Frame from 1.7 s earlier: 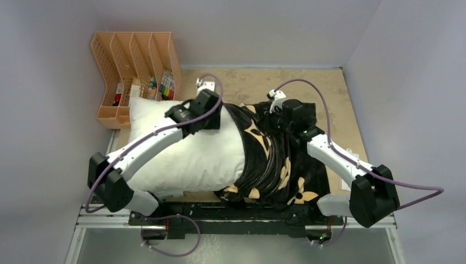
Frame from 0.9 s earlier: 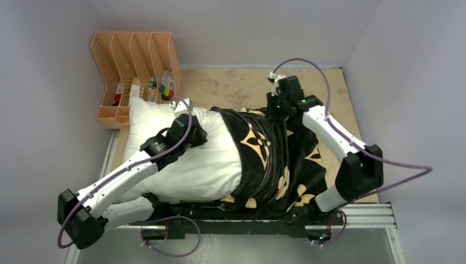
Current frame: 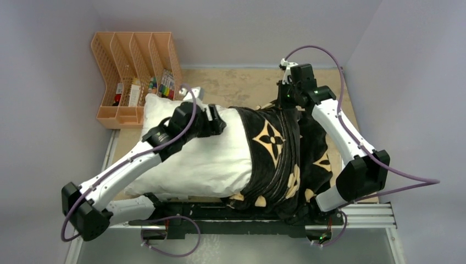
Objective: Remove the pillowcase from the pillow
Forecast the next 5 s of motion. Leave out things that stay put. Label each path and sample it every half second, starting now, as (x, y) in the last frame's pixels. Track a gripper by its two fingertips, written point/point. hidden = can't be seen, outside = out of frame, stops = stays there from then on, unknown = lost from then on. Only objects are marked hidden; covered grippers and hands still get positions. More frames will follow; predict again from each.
white pillow: (209, 153) (207, 154) (204, 154) (199, 152) (191, 152) (189, 151) (184, 149) (181, 149) (182, 148) (182, 146) (184, 144)
black flower-patterned pillowcase: (282, 160) (280, 160) (279, 160) (277, 155) (267, 150) (264, 147) (260, 137) (259, 137) (265, 137) (268, 136) (272, 134)
robot's left gripper: (210, 125)/(225, 124) (228, 130)/(229, 130) (222, 131)/(222, 131) (209, 125)/(210, 125) (197, 124)/(198, 123) (195, 123)/(196, 123) (188, 121)/(189, 121) (185, 122)/(187, 122) (182, 123)/(195, 122) (216, 138)/(233, 149) (218, 134)/(218, 134)
robot's right gripper: (277, 104)/(277, 104) (271, 92)/(285, 90) (242, 124)/(246, 123) (274, 107)/(274, 107) (272, 108)/(287, 108) (278, 133)/(278, 133) (285, 115)/(288, 116) (242, 133)/(257, 127) (244, 141)/(244, 141) (256, 133)/(256, 133) (269, 129)/(269, 129)

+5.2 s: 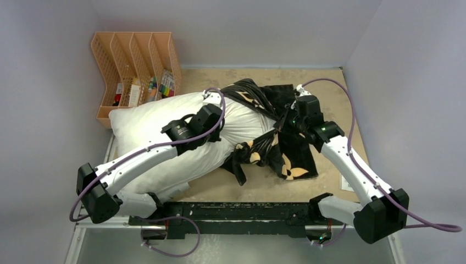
white pillow: (184, 143) (181, 142) (181, 141) (179, 141) (176, 141) (172, 142) (170, 144) (169, 144) (172, 143) (182, 143) (181, 143)
black flower-patterned pillowcase: (274, 133) (266, 131) (262, 128) (260, 126) (258, 118) (256, 116) (253, 121) (252, 124) (257, 119) (272, 105) (298, 88)
robot's left gripper: (214, 130)/(215, 130) (215, 127)/(215, 127) (213, 126)/(213, 126) (211, 125)/(212, 125) (202, 126)/(203, 126) (193, 128)/(194, 128) (195, 134)/(196, 134) (198, 134)/(199, 134) (197, 132)/(198, 132) (199, 130)/(200, 130) (197, 138)/(198, 138)
robot's right gripper: (277, 125)/(277, 125) (264, 135)/(280, 137) (271, 147)/(279, 163) (276, 154)/(276, 154) (313, 118)/(313, 118) (317, 92)/(317, 92) (288, 120)/(298, 127) (262, 143)/(269, 158) (268, 126)/(268, 126) (309, 84)/(309, 84) (327, 51)/(327, 51)

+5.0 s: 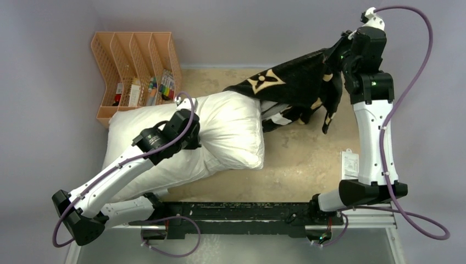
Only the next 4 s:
black flower-patterned pillowcase: (300, 87) (314, 95) (320, 127) (321, 121) (309, 127) stops
robot's left gripper: (197, 138)/(198, 138) (198, 139)/(199, 139) (208, 137)/(209, 137) (218, 132)/(219, 132) (216, 131)/(217, 132) (213, 131)/(216, 131) (202, 115)/(221, 118) (155, 94)/(176, 89) (132, 100)/(155, 90)
robot's right gripper: (327, 51)/(327, 51) (355, 37)/(355, 37) (317, 89)/(317, 89) (322, 73)/(322, 73) (310, 105)/(310, 105) (321, 101)/(329, 104) (316, 93)/(332, 99) (267, 101)/(281, 99) (281, 98)/(302, 94)

